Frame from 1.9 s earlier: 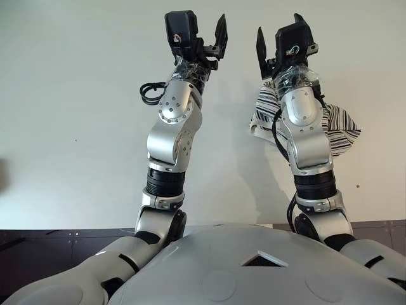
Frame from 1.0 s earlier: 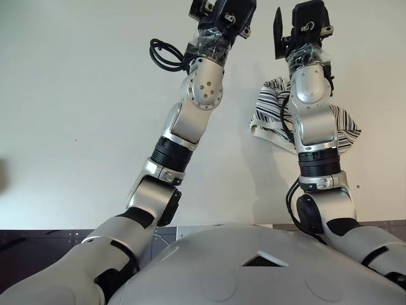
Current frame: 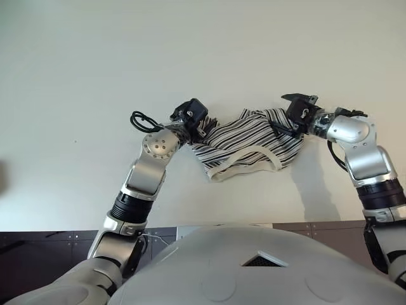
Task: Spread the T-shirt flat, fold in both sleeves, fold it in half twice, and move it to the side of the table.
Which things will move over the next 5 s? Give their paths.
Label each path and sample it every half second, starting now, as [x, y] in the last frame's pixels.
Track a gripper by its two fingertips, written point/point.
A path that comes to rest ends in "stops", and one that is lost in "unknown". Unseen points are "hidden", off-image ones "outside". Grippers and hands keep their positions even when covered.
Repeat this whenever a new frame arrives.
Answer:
black and white striped T-shirt: [246, 141] [249, 118] [251, 102] [247, 97] [232, 91] [229, 93] [235, 105] [246, 103] [247, 102] [242, 118] [222, 107]
left gripper: [199, 106]/[217, 121] [181, 79]/[204, 96] [181, 69]/[204, 88] [195, 78]/[215, 97] [183, 65]/[201, 83] [198, 89]/[214, 110] [201, 122]/[215, 143] [201, 150]/[210, 173] [190, 114]/[202, 135] [187, 84]/[202, 104] [154, 76]/[171, 94]
right gripper: [269, 122]/[281, 97] [273, 86]/[294, 64] [259, 83]/[280, 60] [231, 129]/[239, 103] [237, 145]/[233, 121] [234, 102]/[246, 79] [232, 78]/[250, 52] [243, 79]/[262, 61] [242, 108]/[253, 89] [234, 144]/[235, 117] [219, 133]/[220, 106]

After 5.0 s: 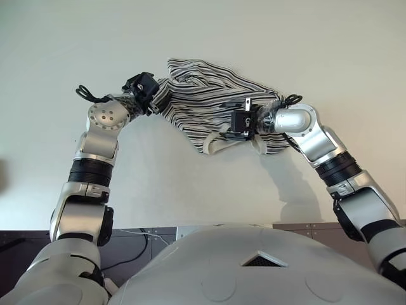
black and white striped T-shirt: [222, 107] [219, 109] [219, 109] [219, 109] [219, 109] [218, 99] [220, 92] [224, 85] [228, 78] [227, 113] [230, 137]
left gripper: [154, 76]/[171, 94] [141, 135]/[155, 158] [157, 122]/[166, 142] [173, 108]/[176, 126] [175, 114]/[175, 122] [175, 97]/[177, 102] [157, 80]/[161, 87] [135, 64]/[141, 73] [113, 48]/[120, 60] [138, 114]/[146, 126] [168, 153]/[177, 165]
right gripper: [219, 133]/[220, 106] [303, 145]/[308, 121] [291, 143]/[292, 118] [278, 142]/[277, 115] [288, 137]/[286, 124] [285, 96]/[286, 89] [300, 81]/[304, 73] [321, 74]/[327, 64] [342, 68]/[349, 55] [312, 139]/[319, 119] [287, 166]/[296, 145]

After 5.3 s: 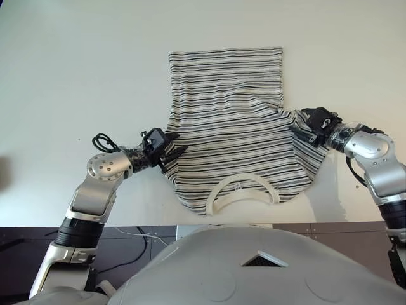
black and white striped T-shirt: [235, 133] [243, 119] [251, 105] [254, 100] [259, 97] [262, 94] [263, 89] stops
left gripper: [180, 135]/[188, 146] [185, 120]/[193, 132] [190, 105]/[198, 119] [198, 94]/[207, 107] [185, 106]/[192, 119] [203, 116]/[211, 130] [227, 118]/[235, 131] [210, 63]/[224, 71] [207, 65]/[222, 73] [225, 116]/[234, 127] [228, 113]/[235, 126]
right gripper: [288, 126]/[301, 110] [278, 120]/[292, 104] [268, 114]/[282, 97] [256, 121]/[268, 104] [261, 119]/[272, 101] [261, 121]/[272, 102] [266, 118]/[276, 97] [269, 113]/[278, 93] [266, 113]/[276, 93] [267, 112]/[277, 91] [263, 115]/[274, 95]

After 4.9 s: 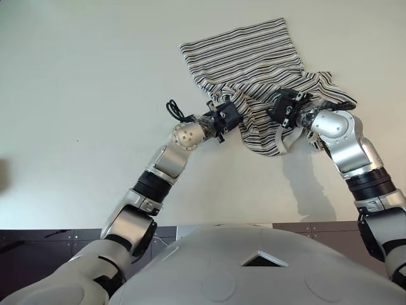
black and white striped T-shirt: [264, 86] [263, 95] [246, 106] [228, 118] stops
left gripper: [237, 105]/[244, 117] [192, 147]/[198, 160] [171, 142]/[178, 155] [150, 136]/[159, 149] [163, 126]/[173, 140] [164, 143]/[174, 156] [153, 121]/[163, 135] [135, 134]/[139, 151] [135, 131]/[139, 150] [138, 135]/[139, 148] [141, 140]/[141, 146]
right gripper: [266, 112]/[276, 91] [254, 128]/[265, 111] [264, 115]/[278, 98] [273, 103]/[292, 86] [290, 132]/[305, 115] [294, 127]/[310, 111] [297, 89]/[320, 72] [272, 96]/[294, 80] [266, 99]/[287, 84] [264, 100]/[285, 85] [262, 101]/[283, 86]

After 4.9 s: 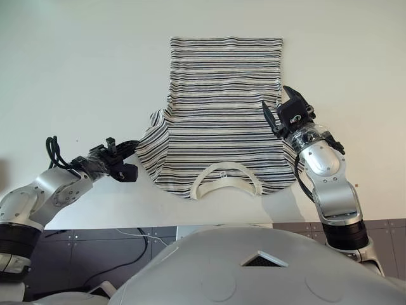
left gripper: [139, 141]/[138, 147] [152, 135]/[153, 140] [187, 131]/[187, 138] [141, 102]/[153, 106] [95, 73]/[120, 74] [86, 74]/[112, 74] [86, 82]/[111, 81] [88, 87]/[112, 86] [95, 83]/[119, 84] [117, 91]/[136, 99] [155, 136]/[162, 154]
right gripper: [262, 100]/[284, 86] [262, 102]/[282, 88] [263, 105]/[281, 88] [288, 131]/[298, 113] [313, 156]/[314, 137] [319, 153]/[318, 138] [318, 144]/[315, 133] [303, 135]/[301, 127] [278, 138]/[276, 132] [280, 146]/[280, 134] [300, 162]/[299, 142]

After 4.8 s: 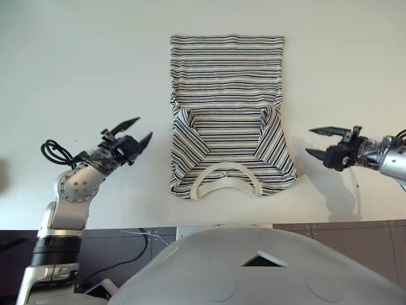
black and white striped T-shirt: [228, 118] [228, 118] [228, 118] [228, 118] [226, 143] [225, 108] [225, 95] [224, 91] [227, 87] [237, 91] [223, 127]
left gripper: [140, 117]/[153, 132] [177, 165]/[176, 188] [182, 169]/[179, 189] [182, 181]/[181, 189] [181, 208]/[180, 214] [169, 76]/[172, 82] [173, 66]/[176, 71] [169, 60]/[175, 66] [157, 50]/[166, 56] [121, 31]/[134, 35] [126, 57]/[139, 61]
right gripper: [305, 149]/[308, 130] [292, 182]/[286, 160] [292, 176]/[287, 167] [288, 176]/[284, 171] [293, 199]/[289, 193] [289, 85]/[294, 77] [280, 60]/[285, 53] [279, 57]/[287, 50] [279, 56]/[289, 48] [280, 77]/[286, 65] [248, 146]/[251, 128]

